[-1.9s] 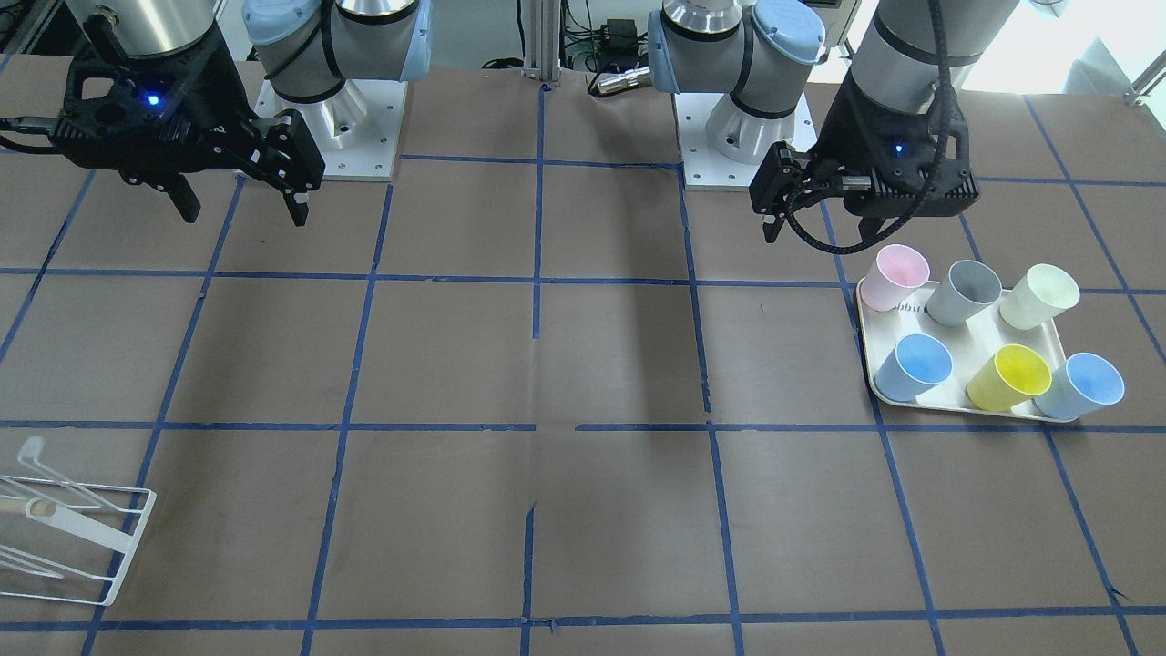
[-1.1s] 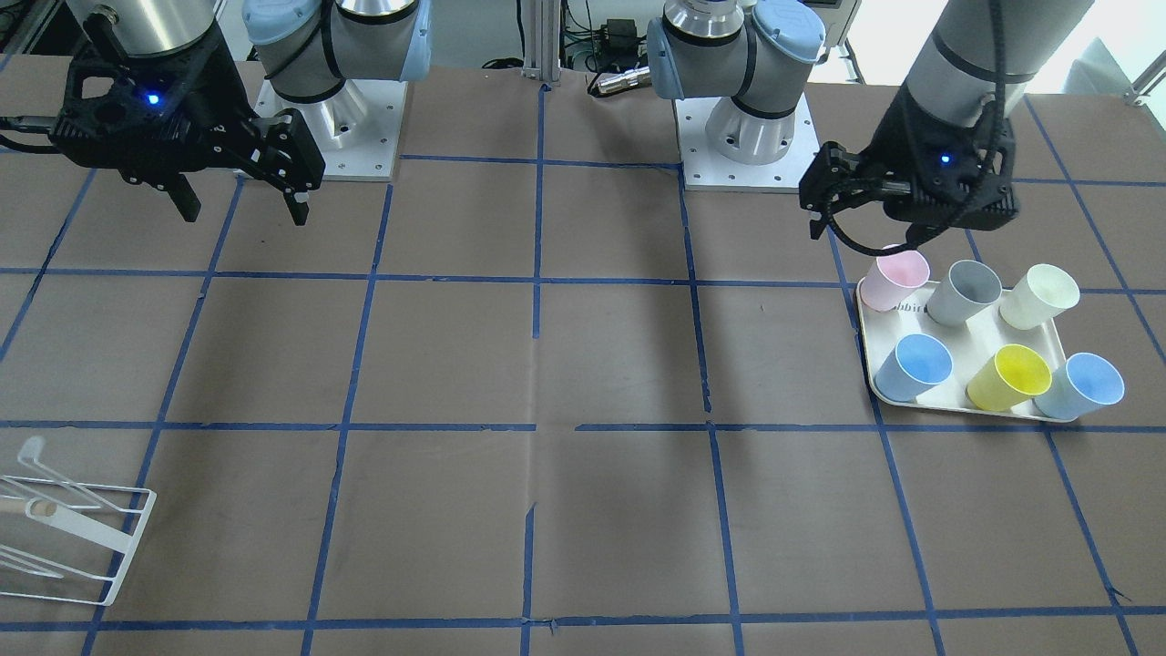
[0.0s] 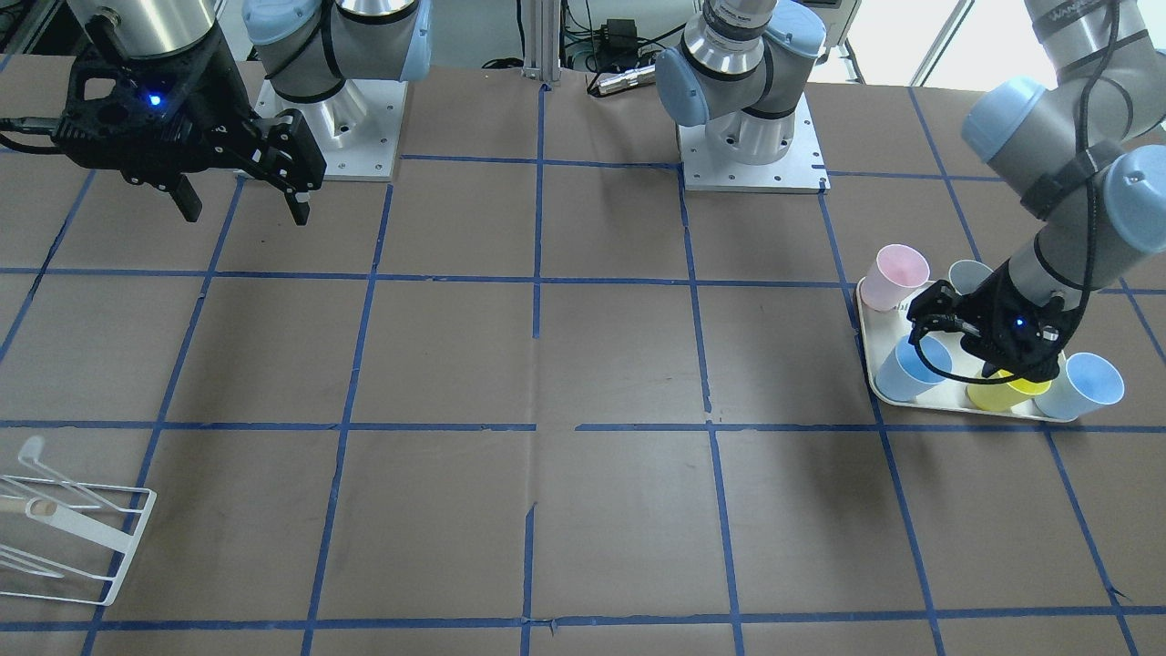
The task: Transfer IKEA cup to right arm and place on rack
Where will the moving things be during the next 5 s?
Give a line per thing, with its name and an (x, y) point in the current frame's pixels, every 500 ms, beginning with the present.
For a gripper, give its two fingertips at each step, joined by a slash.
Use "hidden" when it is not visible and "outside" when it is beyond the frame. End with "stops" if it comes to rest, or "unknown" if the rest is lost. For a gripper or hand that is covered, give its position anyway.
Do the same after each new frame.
light blue cup: (913, 366) (913, 366) (913, 366) (913, 366) (913, 364) (918, 343) (784, 281) (664, 227) (574, 191) (485, 154) (416, 125)
robot's left gripper: (980, 370)/(913, 341) (983, 390)/(919, 358) (979, 405)/(918, 371) (962, 399)/(920, 375) (943, 380)/(936, 377) (948, 360)/(946, 359) (841, 299)/(839, 298) (654, 238)/(653, 236) (509, 182)/(508, 180) (451, 161)/(451, 159) (415, 141)/(415, 139)
robot's right gripper: (294, 216)/(195, 213) (294, 216)/(196, 213) (294, 216)/(196, 213) (294, 216)/(196, 213) (293, 216)/(194, 214) (290, 215)/(195, 219) (289, 189)/(218, 206) (326, 159)/(287, 191) (338, 141)/(329, 188) (251, 149)/(274, 195) (278, 122)/(299, 152)

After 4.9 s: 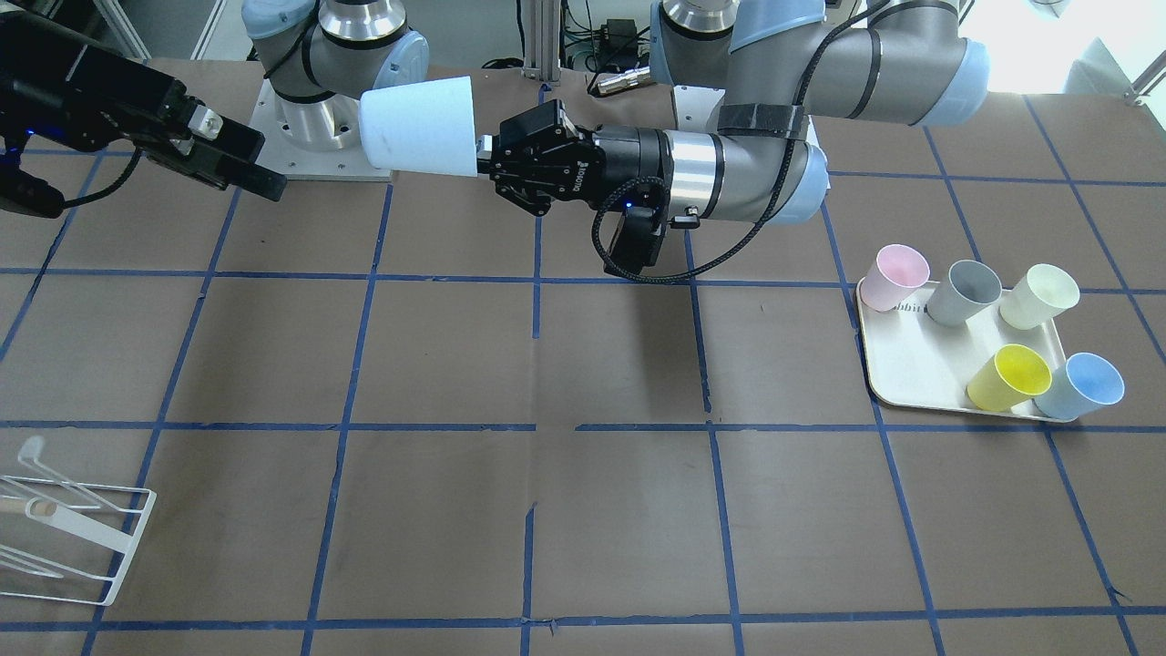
light blue cup: (419, 128) (407, 120) (396, 112) (390, 108) (390, 108) (390, 108) (390, 108) (390, 108) (390, 108) (304, 187) (212, 272)
robot's left gripper: (423, 146)/(423, 144) (409, 138)/(409, 136) (409, 138)/(409, 136) (409, 138)/(409, 136) (409, 138)/(409, 136) (409, 139)/(409, 137) (409, 139)/(409, 137) (413, 156)/(412, 120) (511, 219)/(510, 166) (599, 261)/(583, 216) (662, 295)/(621, 265)
robot's right gripper: (268, 132)/(290, 164) (301, 100)/(322, 120) (313, 87)/(335, 99) (332, 79)/(349, 91) (340, 82)/(355, 93) (342, 86)/(357, 96) (351, 89)/(362, 97) (351, 88)/(361, 96) (339, 90)/(350, 100) (314, 140)/(301, 152) (210, 261)/(172, 261)

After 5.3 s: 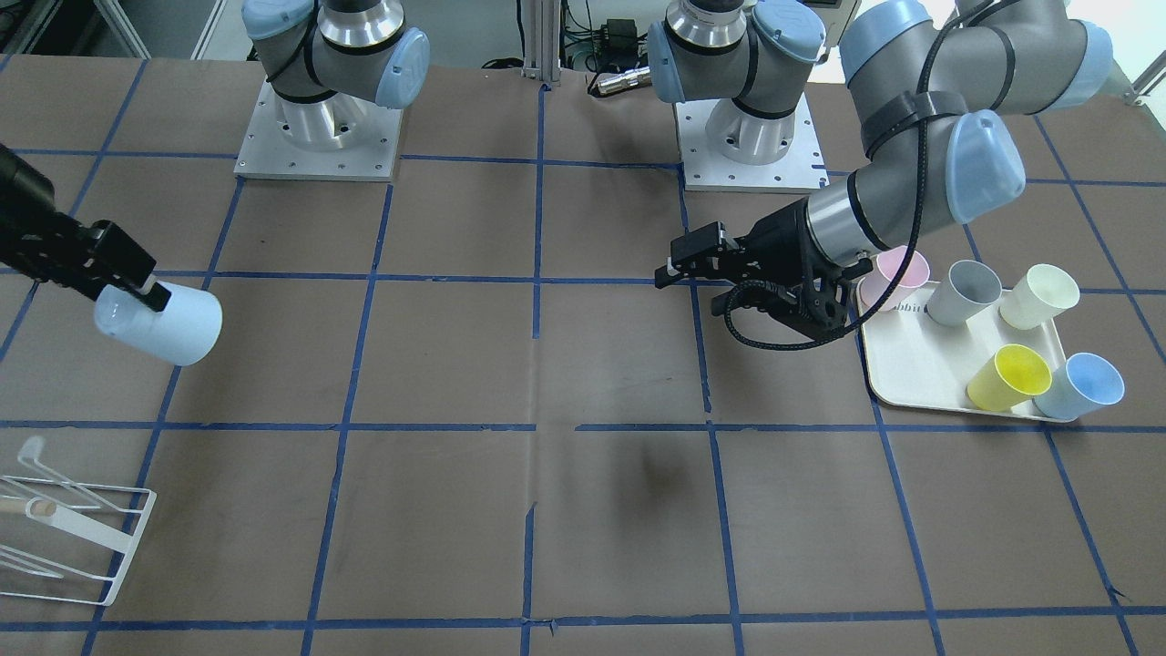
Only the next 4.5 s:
light blue cup: (158, 321) (118, 360) (78, 399) (37, 439) (46, 451) (58, 461) stops
robot's left gripper: (723, 310)/(668, 286) (827, 291)/(746, 277) (847, 244)/(757, 238) (847, 238)/(758, 230) (844, 246)/(756, 238) stops
robot's right gripper: (141, 309)/(91, 306) (49, 357)/outside (26, 396)/outside (28, 418)/outside (43, 439)/outside (58, 459)/outside (60, 424)/outside (137, 343)/(46, 336) (263, 222)/(168, 220) (330, 184)/(233, 186)

